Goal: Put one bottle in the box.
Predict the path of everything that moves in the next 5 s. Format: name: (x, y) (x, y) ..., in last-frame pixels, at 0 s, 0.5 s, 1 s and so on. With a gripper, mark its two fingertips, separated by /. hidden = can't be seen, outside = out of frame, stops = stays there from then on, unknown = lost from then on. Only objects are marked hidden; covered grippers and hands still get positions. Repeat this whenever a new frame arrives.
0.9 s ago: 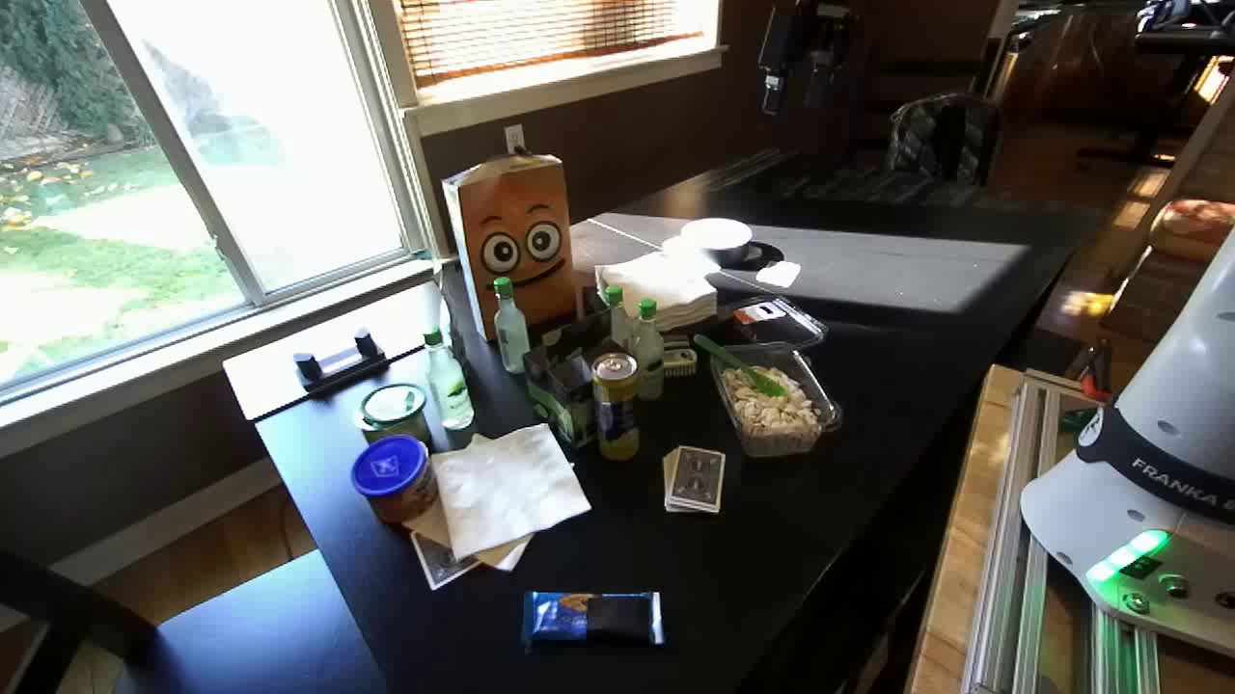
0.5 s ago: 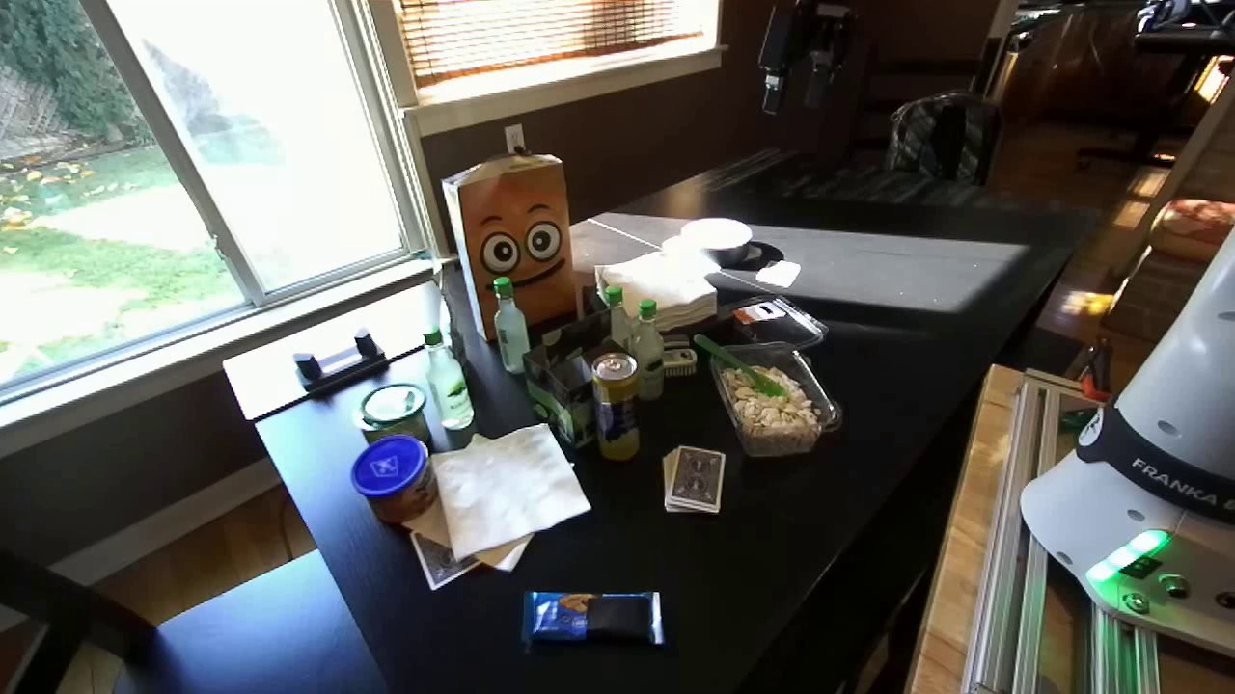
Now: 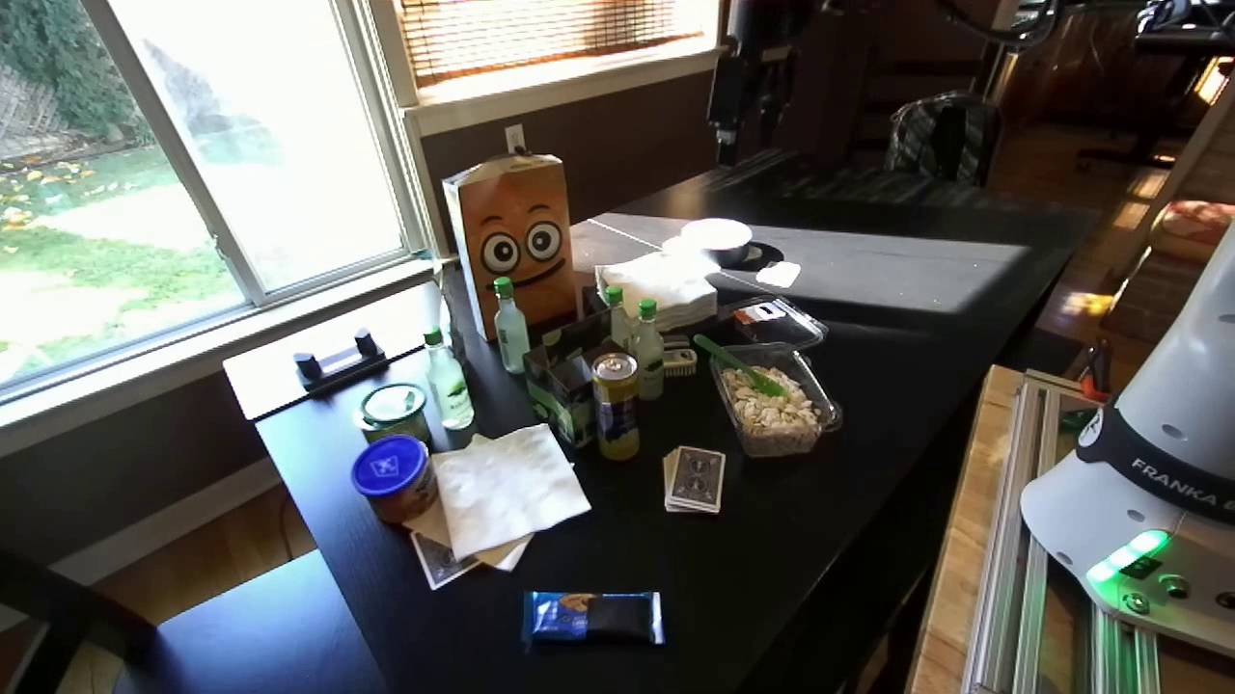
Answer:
small clear bottle with green cap: (648, 349) (648, 349) (648, 349) (648, 349) (648, 349) (648, 349) (648, 349) (648, 349) (650, 347) (650, 327) (650, 300)
gripper: (764, 147)/(728, 164) (697, 245)/(657, 275) (676, 291)/(630, 317) (669, 283)/(623, 306) (679, 287)/(633, 309) (673, 305)/(631, 324) (661, 314)/(624, 330) (662, 318)/(631, 331) (656, 318)/(635, 326) (657, 303)/(642, 310) (651, 249)/(636, 255)

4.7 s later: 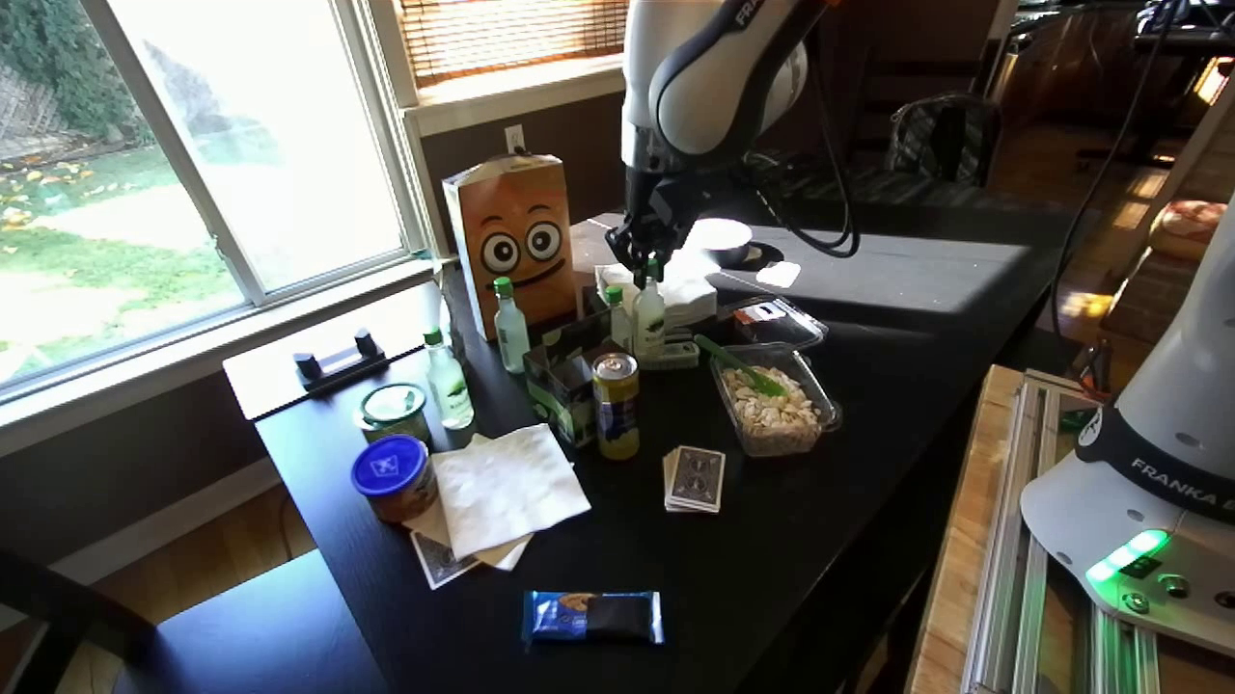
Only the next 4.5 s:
small clear bottle with green cap: (650, 312) (650, 289) (643, 280) (624, 292) (609, 302) (600, 312) (610, 323) (612, 349) (609, 371) (612, 378)
gripper: (655, 279)/(640, 285) (649, 228)/(635, 235) (654, 236)/(642, 244) (635, 244)/(623, 253) (613, 249)/(600, 258) (609, 262)/(596, 270) (617, 271)/(604, 281) (614, 305)/(600, 315) (608, 329)/(594, 340) (613, 342)/(597, 354)

